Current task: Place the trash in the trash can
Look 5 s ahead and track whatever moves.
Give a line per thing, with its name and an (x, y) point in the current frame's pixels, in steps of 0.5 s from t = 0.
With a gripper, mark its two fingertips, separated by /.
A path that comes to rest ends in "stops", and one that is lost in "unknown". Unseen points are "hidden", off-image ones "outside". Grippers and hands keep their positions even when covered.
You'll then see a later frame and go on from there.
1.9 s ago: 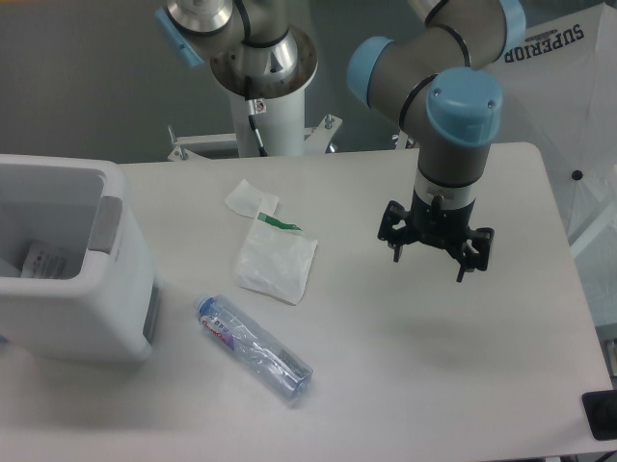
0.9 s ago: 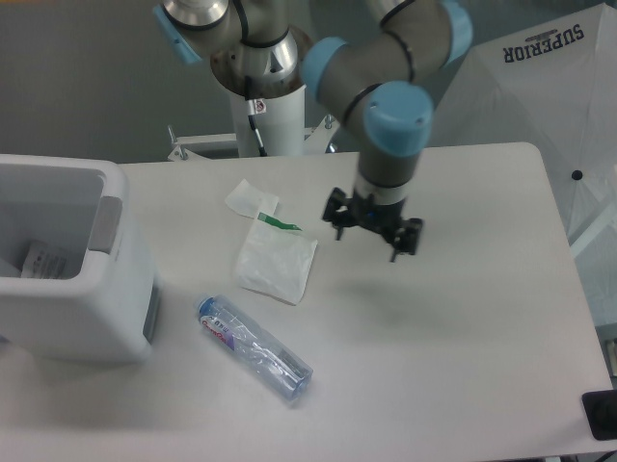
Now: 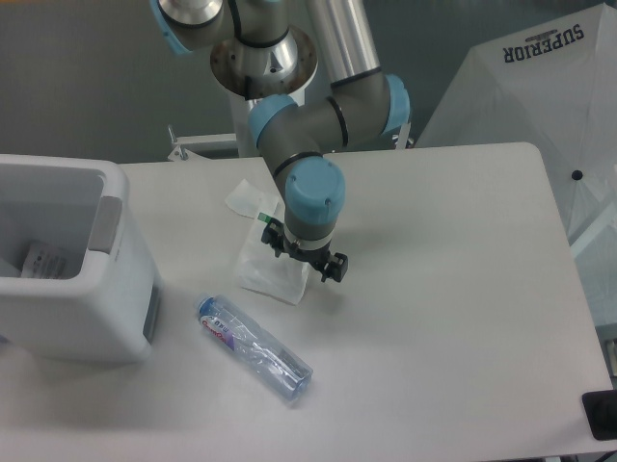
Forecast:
white plastic wrapper with green stripe: (272, 246) (272, 246) (267, 243) (269, 243) (249, 248) (222, 255) (185, 247) (106, 193) (51, 176) (45, 227) (37, 254)
gripper: (324, 277)/(281, 255) (316, 279)/(274, 258) (301, 274)/(278, 262) (290, 267)/(290, 267) (296, 273)/(296, 273) (278, 275)/(278, 275) (227, 252)/(227, 252) (141, 182)/(141, 182) (56, 160)/(53, 157) (67, 209)/(25, 182) (95, 231)/(28, 188)

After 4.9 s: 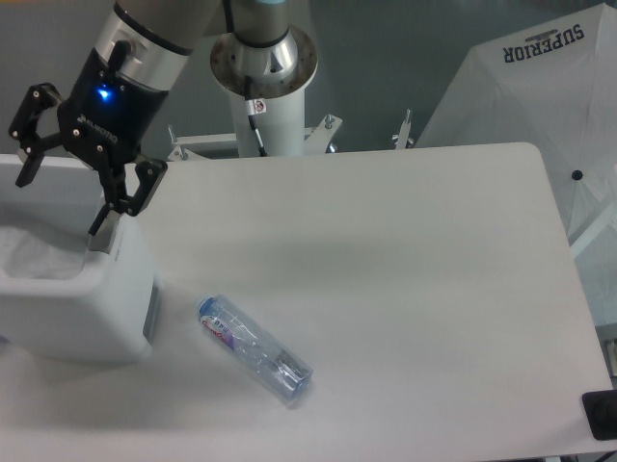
clear plastic water bottle: (255, 347) (255, 347) (255, 347) (255, 347) (255, 347) (255, 347) (255, 347) (255, 347) (262, 345) (274, 366) (253, 377)
gripper: (92, 229)/(26, 187) (153, 259)/(80, 221) (308, 289)/(237, 266) (374, 318)/(312, 309) (369, 344)/(311, 350) (340, 350)/(287, 365) (316, 353)/(267, 375) (305, 356)/(257, 378) (293, 366)/(268, 377) (304, 395)/(277, 406) (294, 405)/(258, 415)

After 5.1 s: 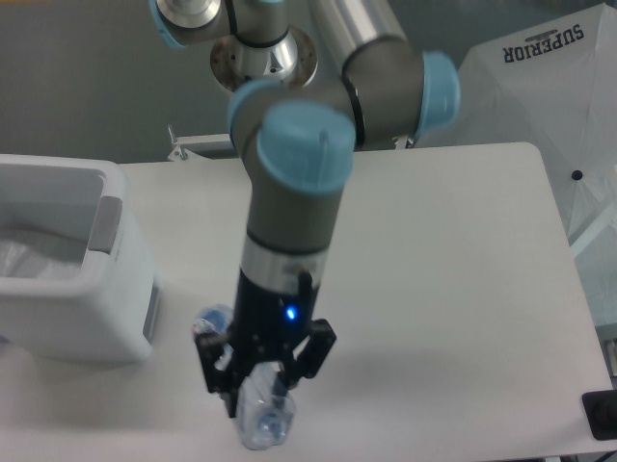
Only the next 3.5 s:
clear plastic water bottle: (247, 378) (166, 339) (62, 276) (19, 237) (21, 250) (46, 274) (51, 278) (53, 280)
gripper: (277, 403)/(238, 411) (194, 362)/(139, 355) (61, 317)/(0, 300) (35, 259)/outside (31, 275)/outside (49, 274)/outside (160, 292)/(74, 267) (375, 311)/(302, 301)

